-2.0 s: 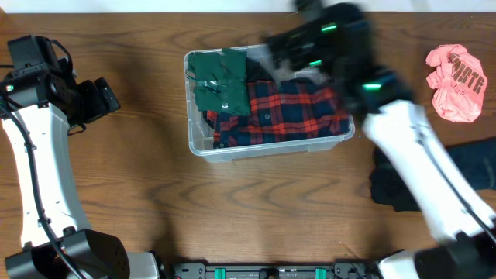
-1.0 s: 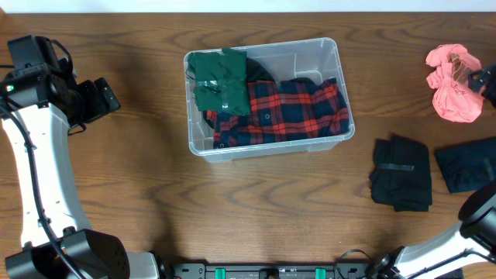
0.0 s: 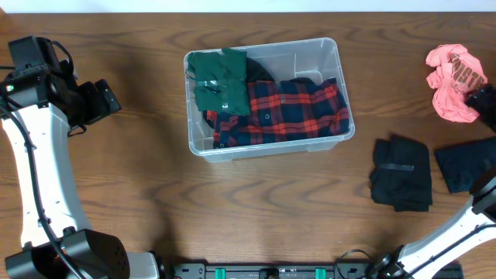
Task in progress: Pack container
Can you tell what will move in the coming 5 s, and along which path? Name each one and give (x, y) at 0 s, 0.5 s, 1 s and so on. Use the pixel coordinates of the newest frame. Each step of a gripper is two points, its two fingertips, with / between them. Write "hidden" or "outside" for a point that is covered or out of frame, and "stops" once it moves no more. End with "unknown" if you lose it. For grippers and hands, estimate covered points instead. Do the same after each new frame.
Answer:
pink printed shirt: (456, 83) (458, 82) (453, 83) (401, 50) (323, 42) (277, 65) (284, 70) (288, 72) stops
robot's right gripper: (468, 94)/(487, 112) (463, 102)/(465, 103) (462, 95)/(462, 95) (419, 36)/(419, 36) (318, 47)/(318, 47) (301, 72)/(301, 72) (311, 70)/(311, 69) (319, 64)/(343, 40) (337, 69)/(361, 60) (408, 123)/(448, 137) (404, 150)/(441, 168)

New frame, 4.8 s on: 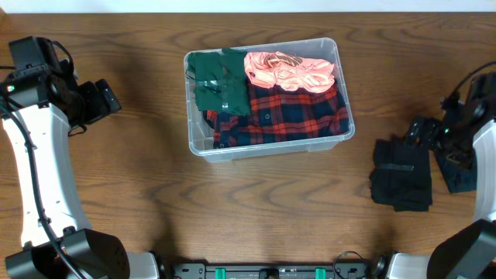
black folded garment: (401, 173) (401, 173) (401, 173) (395, 160) (396, 119) (364, 76) (289, 63) (234, 81) (224, 107) (222, 106) (221, 115)
robot's right gripper: (405, 142)/(444, 159) (408, 152)/(443, 172) (413, 174)/(418, 177) (408, 159)/(409, 159) (428, 108)/(429, 108) (383, 77)/(383, 77) (304, 62)/(304, 62) (250, 80)/(251, 80) (241, 105)/(241, 105) (236, 101)/(237, 101) (217, 110)/(250, 113)

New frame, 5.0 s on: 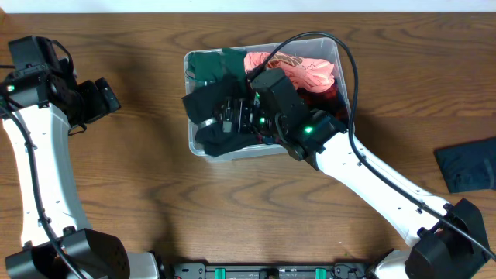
navy folded garment: (473, 164) (473, 164) (473, 164) (473, 164) (473, 164) (473, 164) (473, 164) (473, 164) (473, 164) (471, 161) (452, 117)
robot's right gripper: (217, 110)/(250, 113) (241, 98)/(245, 95) (221, 106)/(221, 106) (223, 110)/(223, 110) (309, 68)/(351, 60) (434, 107)/(469, 138) (469, 144)/(491, 181) (470, 155)/(487, 190) (461, 164)/(474, 191) (463, 173)/(463, 174) (448, 121)/(448, 121)

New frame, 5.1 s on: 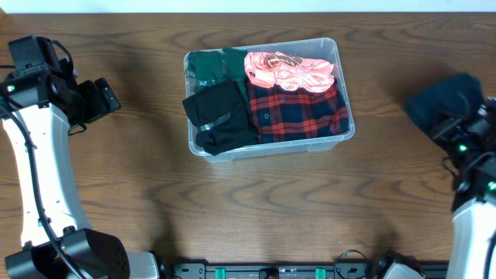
navy folded garment: (447, 106) (366, 91) (314, 84) (305, 93) (306, 94) (303, 98) stops
robot's left gripper: (73, 121)/(112, 102) (73, 121)/(112, 102) (73, 121)/(112, 102) (73, 121)/(112, 102) (73, 121)/(112, 102) (73, 121)/(112, 102) (73, 121)/(112, 102) (73, 121)/(112, 102) (73, 121)/(112, 102) (73, 121)/(112, 102) (59, 116)/(105, 96)
robot's right gripper: (435, 110)/(436, 110) (353, 93)/(354, 93) (298, 85)/(299, 86) (262, 115)/(295, 118) (249, 126)/(285, 112) (287, 94)/(320, 84) (292, 108)/(327, 98) (316, 72)/(360, 65) (399, 63)/(446, 72) (409, 66)/(456, 77) (409, 66)/(456, 77)

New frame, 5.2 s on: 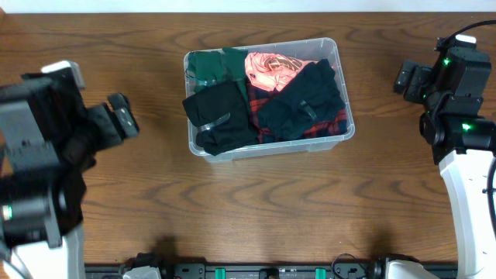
robot's left gripper: (75, 114)/(126, 100) (69, 99)/(126, 93) (105, 123)/(153, 121) (109, 134)/(156, 133) (117, 144)/(161, 144) (132, 156)/(171, 154) stops
robot's right gripper: (409, 66)/(456, 77) (409, 67)/(456, 78) (409, 67)/(455, 77) (408, 67)/(455, 77) (409, 67)/(455, 77) (408, 67)/(455, 77) (408, 67)/(455, 77) (408, 67)/(455, 77) (408, 67)/(455, 78) (397, 92)/(450, 98) (372, 112)/(427, 102)

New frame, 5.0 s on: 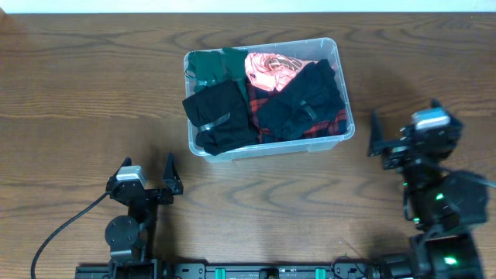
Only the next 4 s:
robot's right gripper: (372, 112)/(427, 102) (359, 142)/(406, 135) (355, 154)/(400, 148) (353, 159)/(396, 152) stops

